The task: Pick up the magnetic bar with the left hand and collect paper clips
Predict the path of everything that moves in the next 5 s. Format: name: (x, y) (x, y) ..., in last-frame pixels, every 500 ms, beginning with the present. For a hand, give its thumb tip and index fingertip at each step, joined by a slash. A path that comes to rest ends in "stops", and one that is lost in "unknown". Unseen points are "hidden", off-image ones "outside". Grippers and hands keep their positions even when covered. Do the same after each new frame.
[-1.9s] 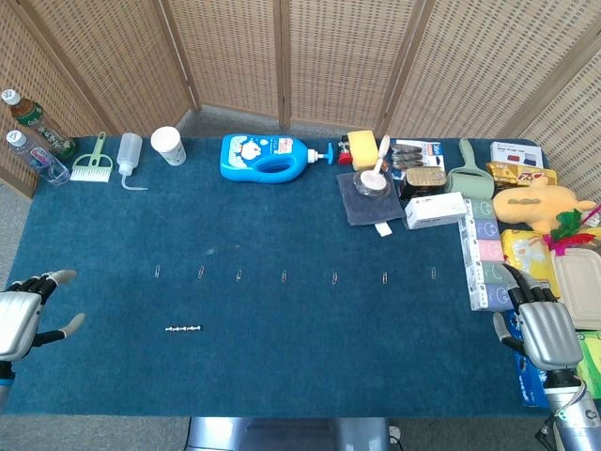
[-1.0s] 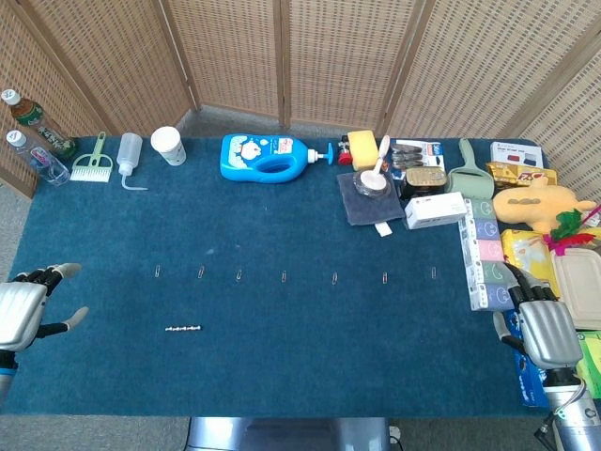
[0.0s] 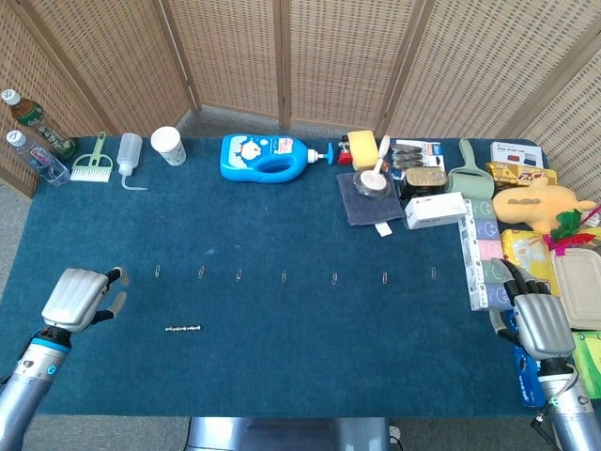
left hand: (124, 294)/(126, 282) (148, 303)/(142, 294) (150, 311)/(157, 293) (151, 316)/(157, 300) (155, 322)/(161, 308) (162, 331)/(168, 318) (168, 332)/(173, 320) (171, 332)/(176, 321) stops
right hand: (492, 309)/(492, 258) (491, 309)/(491, 259) (495, 311)/(495, 260) (498, 312)/(498, 261) (502, 312)/(503, 262) (506, 313)/(509, 263) (511, 314)/(516, 265) (515, 315)/(520, 266) (518, 315)/(524, 266) (520, 315)/(527, 266) (522, 316)/(530, 266)

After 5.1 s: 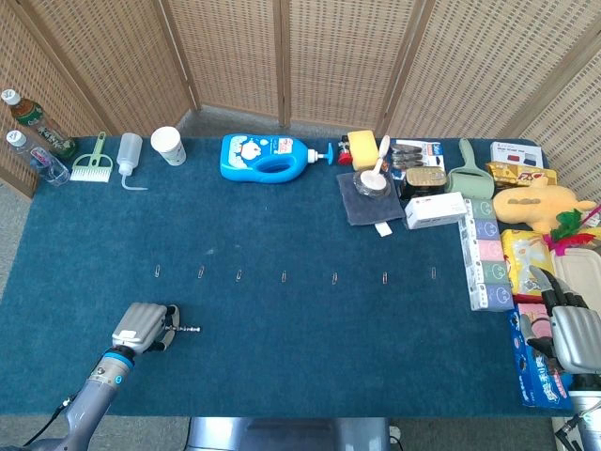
silver beaded magnetic bar: (182, 329) (176, 317) (141, 283) (124, 265) (127, 262) (137, 265) (146, 265) (175, 261) (182, 263) (189, 263) (198, 261)
metal paper clip: (158, 271) (158, 271) (158, 271) (158, 271) (158, 271) (158, 271) (162, 271) (192, 269) (198, 269) (204, 270) (213, 269)
left hand: (172, 331)/(176, 326) (165, 318)/(169, 312) (130, 283)/(134, 278) (115, 265)/(118, 260) (116, 262)/(120, 257) (128, 264)/(131, 259) (136, 264)/(139, 259) (165, 260)/(169, 256) (172, 262)/(176, 256) (179, 262)/(183, 257) (189, 260)/(192, 255)
right hand: (523, 316)/(531, 266) (524, 317)/(532, 267) (520, 315)/(528, 266) (516, 314)/(522, 265) (514, 313)/(520, 264) (516, 313)/(522, 264) (517, 314)/(525, 265) (524, 316)/(533, 267) (527, 316)/(537, 268) (530, 318)/(541, 270) (534, 318)/(544, 270)

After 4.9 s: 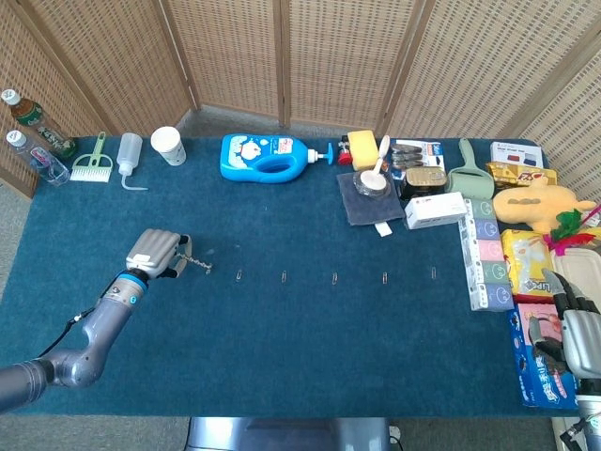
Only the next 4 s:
silver beaded magnetic bar: (194, 260) (213, 262) (226, 261) (211, 243) (197, 222) (204, 229) stops
metal paper clip: (209, 269) (228, 271) (240, 270) (226, 252) (214, 229) (217, 237) stops
metal paper clip: (208, 270) (227, 272) (238, 271) (224, 254) (213, 231) (217, 238) stops
metal paper clip: (239, 274) (239, 274) (236, 273) (222, 256) (211, 234) (212, 256) (213, 263) stops
left hand: (185, 259)/(188, 255) (204, 260)/(208, 255) (217, 260)/(220, 255) (201, 242)/(205, 237) (188, 222)/(191, 216) (191, 226)/(198, 201) (163, 244)/(171, 209) (89, 284)/(92, 248) (48, 324)/(48, 291)
right hand: (532, 318)/(543, 270) (539, 320)/(549, 272) (546, 322)/(558, 273) (542, 320)/(553, 271) (537, 318)/(548, 269) (538, 318)/(549, 269) (533, 312)/(543, 262) (523, 307)/(532, 257) (516, 312)/(521, 262)

